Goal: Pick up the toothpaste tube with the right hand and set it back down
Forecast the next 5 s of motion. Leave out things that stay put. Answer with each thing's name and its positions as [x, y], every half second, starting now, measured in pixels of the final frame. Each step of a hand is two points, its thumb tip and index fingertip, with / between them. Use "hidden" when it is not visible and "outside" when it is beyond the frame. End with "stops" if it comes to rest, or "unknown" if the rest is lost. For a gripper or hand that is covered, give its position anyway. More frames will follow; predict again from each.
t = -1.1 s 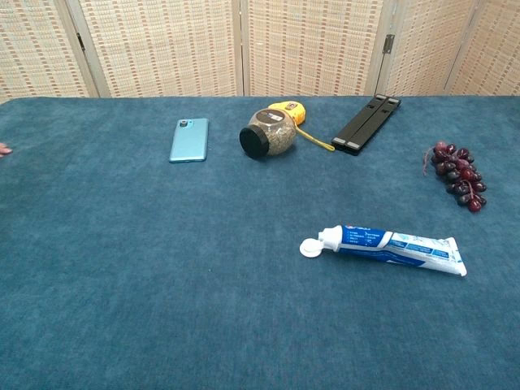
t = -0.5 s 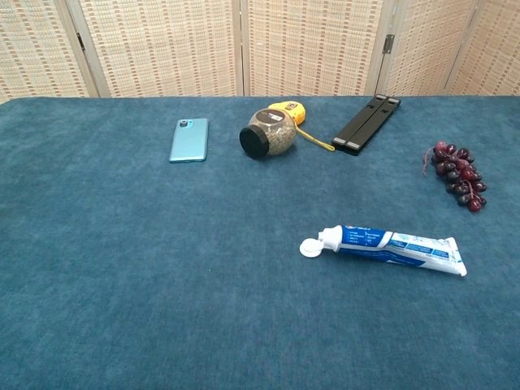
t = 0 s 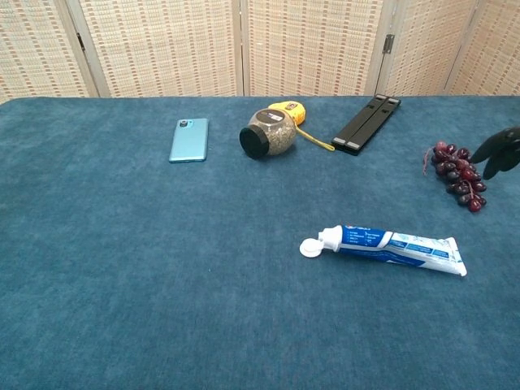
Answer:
blue and white toothpaste tube: [387, 247] [387, 247] [387, 247] [386, 243] [377, 223] [340, 182] [284, 147] [254, 146] [236, 155] [236, 164] [241, 161]
left robot hand: outside outside outside outside outside outside [75, 132]/[104, 14] [124, 131]/[155, 7] [163, 133]/[193, 3] [162, 117]/[192, 0] [157, 49]/[175, 0]
right robot hand: [518, 223]/[471, 161] [427, 254]/[387, 191] [392, 258]/[366, 217] [382, 255]/[364, 223] [372, 234]/[358, 204] [340, 195]/[329, 159] [286, 162]/[279, 120] [256, 159]/[252, 117] [237, 168]/[234, 126] [238, 181]/[232, 139] [241, 177]/[239, 135]

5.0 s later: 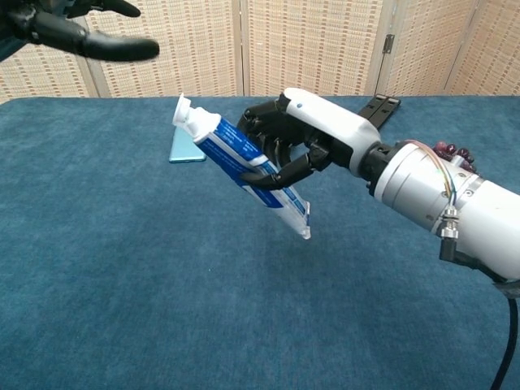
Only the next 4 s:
blue and white toothpaste tube: [241, 161] [188, 148] [171, 143] [167, 148] [172, 157] [195, 166] [267, 194] [296, 214] [296, 218]
left robot hand: [157, 49]/[175, 0] [141, 8]/[196, 0] [175, 0]/[219, 1] [193, 5]/[235, 10] [194, 11]/[233, 19] [178, 7]/[220, 16] [122, 18]/[168, 24] [75, 50]/[111, 41] [36, 109]/[45, 44]
right robot hand: [241, 177]/[239, 135] [188, 165]/[188, 121] [169, 156]/[172, 113] [162, 158]/[166, 117] [167, 165]/[170, 125] [189, 175]/[189, 137] [267, 199]/[252, 162] [348, 196]/[306, 139] [445, 127]/[407, 59]

